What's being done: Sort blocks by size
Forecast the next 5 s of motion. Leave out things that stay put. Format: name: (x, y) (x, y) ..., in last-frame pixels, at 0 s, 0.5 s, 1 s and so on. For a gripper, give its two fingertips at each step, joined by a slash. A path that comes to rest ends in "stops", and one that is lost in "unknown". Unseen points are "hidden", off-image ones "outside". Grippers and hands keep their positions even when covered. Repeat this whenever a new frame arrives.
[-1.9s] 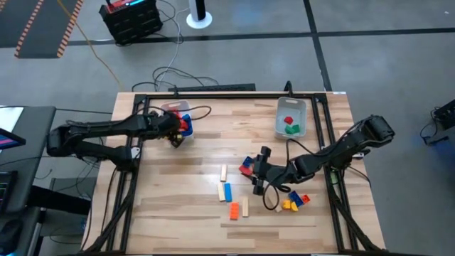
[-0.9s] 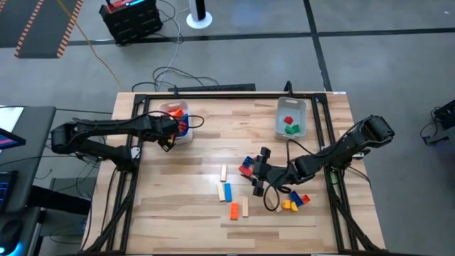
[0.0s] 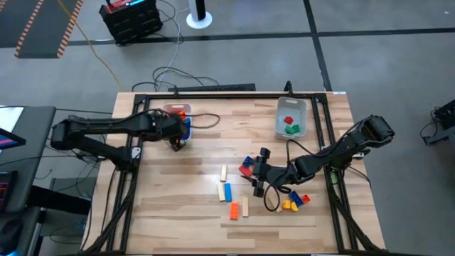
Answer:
robot's left gripper: (174, 124)/(180, 132) (207, 154)/(210, 164) (219, 159)/(222, 169) (219, 154)/(222, 164) (199, 141)/(204, 151) (190, 140)/(195, 149) (190, 141)/(195, 151) stops
robot's right gripper: (241, 176)/(244, 164) (251, 170)/(255, 159) (256, 172)/(259, 160) (249, 169)/(248, 157) (246, 167)/(244, 156) (249, 165)/(246, 154) (250, 158)/(248, 147) (256, 155)/(258, 144) (260, 156)/(260, 145) (267, 153)/(263, 142) (267, 154)/(261, 145)

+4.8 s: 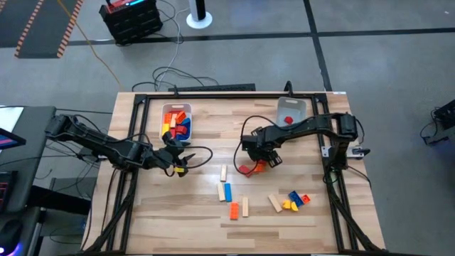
robot's right gripper: (268, 154)/(263, 145) (265, 153)/(261, 146) (268, 142)/(267, 136) (290, 115)/(293, 109) (298, 127)/(303, 120) (275, 140)/(279, 129) (261, 166)/(262, 154) (260, 163)/(261, 153) (259, 165)/(260, 154) (259, 164)/(260, 153) (262, 165)/(264, 155)

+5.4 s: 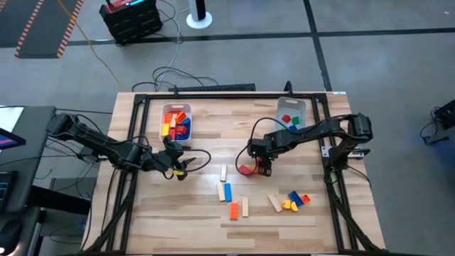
small red block: (260, 161) (259, 162) hidden hidden (289, 124) stops
small orange brick: (256, 169) (258, 171) (258, 171) (258, 171) (258, 171) (258, 171) (258, 171) (263, 166) (272, 155) (291, 125) (291, 128)
robot's left gripper: (192, 148)/(196, 157) (192, 148)/(196, 157) (192, 148)/(196, 157) (192, 148)/(196, 157) (201, 149)/(205, 159) stops
robot's right gripper: (261, 165)/(263, 155) (262, 165)/(263, 157) (276, 129)/(280, 123) (288, 130)/(294, 123) (263, 161)/(267, 151) (256, 176)/(260, 166) (256, 175)/(260, 166) (255, 175)/(259, 167) (269, 156)/(273, 150) (289, 125)/(297, 120) (279, 141)/(285, 133)

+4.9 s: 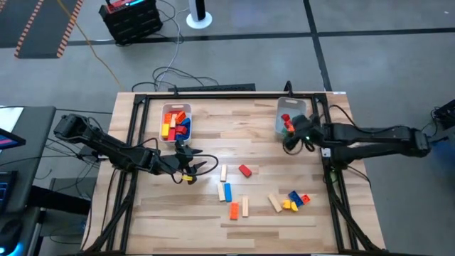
small yellow brick: (287, 204) (287, 204) (287, 204) (287, 204) hidden hidden (292, 142) hidden hidden (297, 122) hidden
robot's right gripper: (283, 131)/(291, 124) (282, 182)/(285, 172) (282, 207)/(283, 195) (285, 207)/(286, 194) (287, 209)/(288, 197) (285, 193)/(286, 185) (291, 139)/(297, 133) (288, 125)/(293, 119) (289, 116)/(294, 111) (290, 119)/(298, 111) (271, 137)/(277, 127)

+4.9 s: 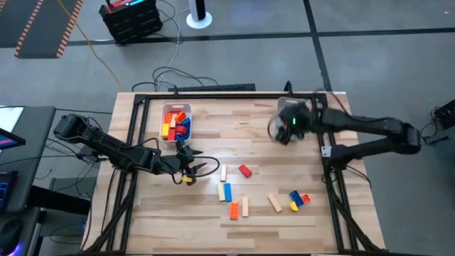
long red block: (245, 171) (245, 171) (245, 171) (245, 171) (245, 171) (244, 172) (243, 170) (280, 134) (287, 127) (250, 151) (230, 169)
robot's left gripper: (204, 152)/(207, 162) (205, 152)/(209, 162) (204, 153)/(207, 162) (203, 154)/(207, 164) (203, 154)/(207, 164) (203, 154)/(207, 164) (203, 154)/(207, 164) (203, 154)/(207, 164) (203, 154)/(207, 164) (212, 161)/(213, 172) (224, 165)/(224, 175)
robot's right gripper: (276, 128)/(283, 119) (250, 164)/(255, 153) (240, 171)/(246, 162) (242, 175)/(248, 165) (243, 177)/(249, 168) (242, 178)/(247, 169) (243, 173)/(246, 167) (279, 138)/(285, 134) (285, 132)/(291, 127) (249, 158)/(251, 151) (230, 173)/(231, 167)

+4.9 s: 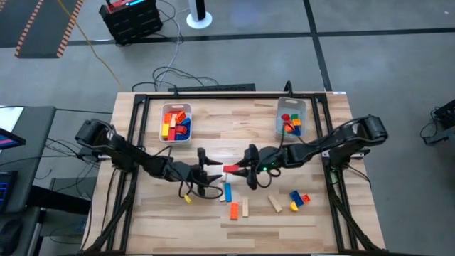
long red block: (230, 169) (229, 170) (227, 171) (226, 165) (211, 148) (184, 130) (178, 126) (177, 120) stops
robot's left gripper: (223, 164)/(223, 175) (225, 166)/(225, 173) (225, 169)/(225, 170) (225, 166)/(225, 167) (211, 147)/(211, 147) (180, 131)/(180, 132) (172, 127)/(174, 128) (169, 124)/(175, 128) (186, 138)/(190, 145) (202, 182)/(202, 190) (212, 186)/(211, 194)
robot's right gripper: (233, 173)/(233, 166) (228, 173)/(229, 167) (228, 173)/(229, 164) (235, 162)/(238, 152) (252, 164)/(257, 155) (257, 180)/(261, 170) (257, 178)/(261, 168) (257, 178)/(261, 168) (256, 181)/(260, 170) (256, 192)/(260, 181) (258, 194)/(261, 183)

